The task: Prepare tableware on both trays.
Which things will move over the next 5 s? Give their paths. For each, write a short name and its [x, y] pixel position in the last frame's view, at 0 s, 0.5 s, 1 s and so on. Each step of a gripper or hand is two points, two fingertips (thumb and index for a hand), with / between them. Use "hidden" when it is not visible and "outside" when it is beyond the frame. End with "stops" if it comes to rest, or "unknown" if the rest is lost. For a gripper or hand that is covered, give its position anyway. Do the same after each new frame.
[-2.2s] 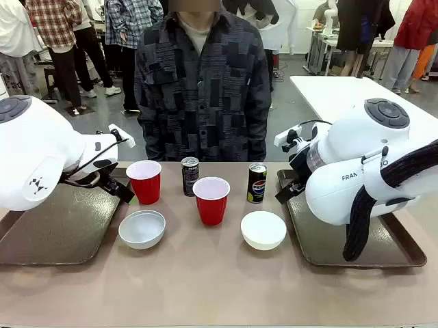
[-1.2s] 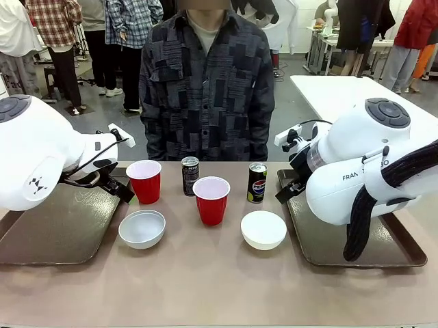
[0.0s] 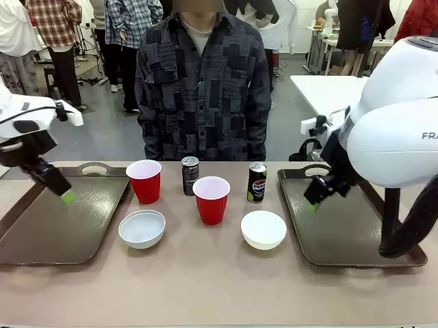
black soda can: [190, 176] [190, 176] [190, 176] [190, 176] [190, 176] [190, 176] [190, 176] [190, 176] [190, 149] [184, 115] [177, 81]
hand on the left: outside outside outside outside outside outside [188, 150]/[172, 163] [203, 168]/[193, 180] [203, 144]/[198, 157] [196, 110]/[195, 123] [188, 78]/[189, 87]
robot's left gripper: [74, 199]/[51, 182] [63, 204]/[39, 188] [60, 220]/[38, 205] [29, 208]/[5, 207] outside outside outside outside stops
robot's right gripper: [337, 191]/[309, 204] [348, 200]/[317, 212] [347, 208]/[318, 223] [392, 197]/[365, 193] outside outside outside outside outside outside outside/[431, 191]

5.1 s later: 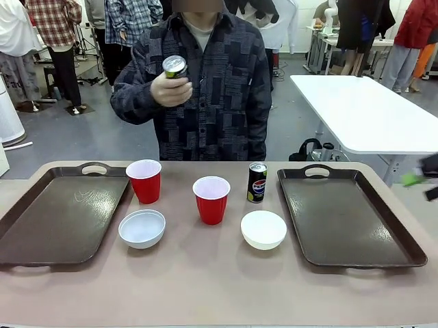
black soda can: [176, 74] [96, 135] [56, 168] [51, 174] stops
hand on the left: [186, 71]/[188, 80] [106, 134]/[98, 143] [63, 168]/[48, 172] [59, 157]/[50, 155] outside outside outside outside outside outside outside
hand on the right: outside outside outside outside outside outside outside outside outside [245, 156]/[249, 165] [246, 171]/[253, 178]
robot's right gripper: [430, 199]/[408, 185] [315, 217]/[281, 214] [273, 278]/[237, 281] [273, 276]/[237, 280] [272, 267]/[236, 270] [280, 229]/[241, 229] [281, 228]/[242, 229] [292, 226]/[253, 227] [307, 224]/[271, 223] [289, 228]/[254, 226] [279, 230]/[270, 229]

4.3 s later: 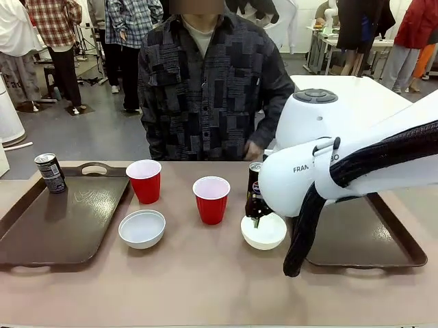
black and lime Pepsi can: [257, 182] [257, 184] [258, 185] [248, 164] [223, 110] [209, 73] [243, 103] [277, 132] [304, 154] [326, 171] [339, 180]
white bowl: [264, 230] [260, 230] [256, 230] [257, 224] [268, 211] [281, 200] [304, 200] [327, 200] [335, 201] [332, 202] [328, 203]
hand on the right: [245, 150]/[248, 160] [246, 165]/[252, 173] [246, 180]/[256, 186] [240, 164]/[245, 169] [225, 104]/[214, 109] [217, 62]/[196, 66] [242, 94]/[236, 96] [266, 126]/[276, 126] [292, 140]/[306, 139] [319, 141]/[329, 140] [331, 143]/[335, 140]
robot's right gripper: [292, 227]/[257, 225] [289, 228]/[261, 226] [281, 230]/[265, 229] [273, 229]/[270, 229] [278, 226]/[277, 226] [309, 198]/[308, 197] [310, 199]/[308, 199] [354, 198]/[353, 198] [354, 205]/[353, 205] [356, 201]/[354, 200] [355, 200]/[354, 200]

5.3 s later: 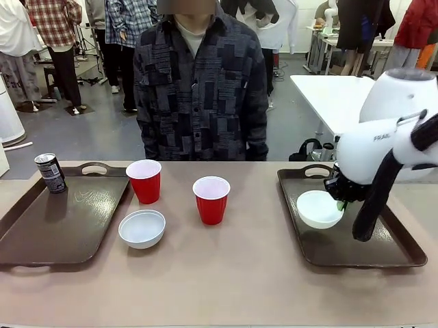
red plastic cup: [144, 181] [144, 181] [144, 181] [144, 181] [144, 181] [144, 181] [144, 181] [144, 181] [147, 179] [159, 149] [184, 77]
hand on the left: outside outside outside outside outside outside [160, 143]/[155, 151] [165, 158]/[129, 171] [166, 167]/[130, 183] [170, 145]/[151, 158] [178, 78]/[191, 86]
robot's left gripper: outside outside outside outside outside outside outside outside outside [12, 168]/outside [7, 164]/outside
robot's right gripper: [343, 207]/[342, 207] [338, 214]/[337, 214] [349, 216]/[328, 215] [362, 203]/[334, 201] [387, 191]/[348, 187] [389, 191]/[348, 186] [389, 191]/[348, 186] [390, 191]/[348, 186] [434, 195]/[394, 183] outside/[425, 194] outside/[424, 192]

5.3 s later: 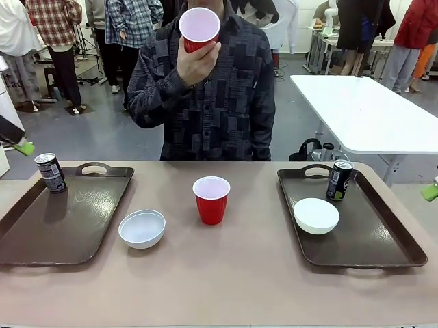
red plastic cup: [199, 33] [184, 79] [169, 125] [68, 187] [18, 215] stops
hand on the left: [182, 38]/[215, 43] [170, 80]/[192, 92] [159, 123]/[168, 141] [86, 189]/[58, 194] [39, 220]/[21, 209] outside outside outside outside outside outside
robot's left gripper: [30, 154]/[0, 151] [72, 171]/[41, 155] [109, 188]/[76, 177] [104, 198]/[71, 190] [52, 205]/[22, 192] [67, 209]/[35, 198] [122, 217]/[87, 207] [134, 221]/[100, 213] [136, 226]/[102, 220] [154, 227]/[122, 225] [155, 222]/[123, 220]
robot's right gripper: outside/[427, 198] outside outside stops

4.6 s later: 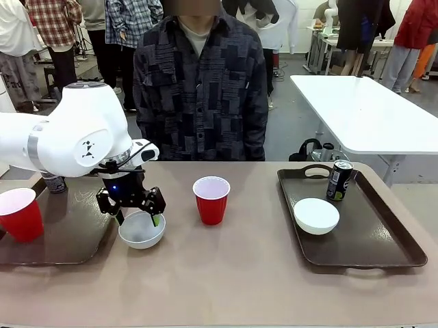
red plastic cup: [211, 200] [211, 200] [211, 200] [212, 197] [211, 165] [206, 79] [215, 63] [268, 119] [306, 169] [309, 176] [309, 176]
pale blue-gray bowl: [142, 229] [142, 229] [142, 229] [143, 229] [147, 230] [145, 225] [113, 209] [89, 207] [87, 210] [85, 210] [86, 214]
hand on the right: outside outside [232, 151]/[238, 160] [216, 179]/[233, 201] [217, 157]/[216, 177] [224, 81]/[192, 92] [231, 66]/[204, 74] [263, 117]/[274, 126] [288, 166]/[323, 171] [288, 155]/[306, 157] outside
robot's left gripper: [155, 226]/[123, 225] [154, 221]/[121, 219] [147, 227]/[114, 224] [143, 231]/[119, 229] [134, 232]/[126, 231] [130, 227]/[129, 227] [92, 203]/[91, 203] [66, 213]/[65, 213] [67, 213]/[65, 213] [65, 212]/[64, 212] [68, 218]/[66, 218]

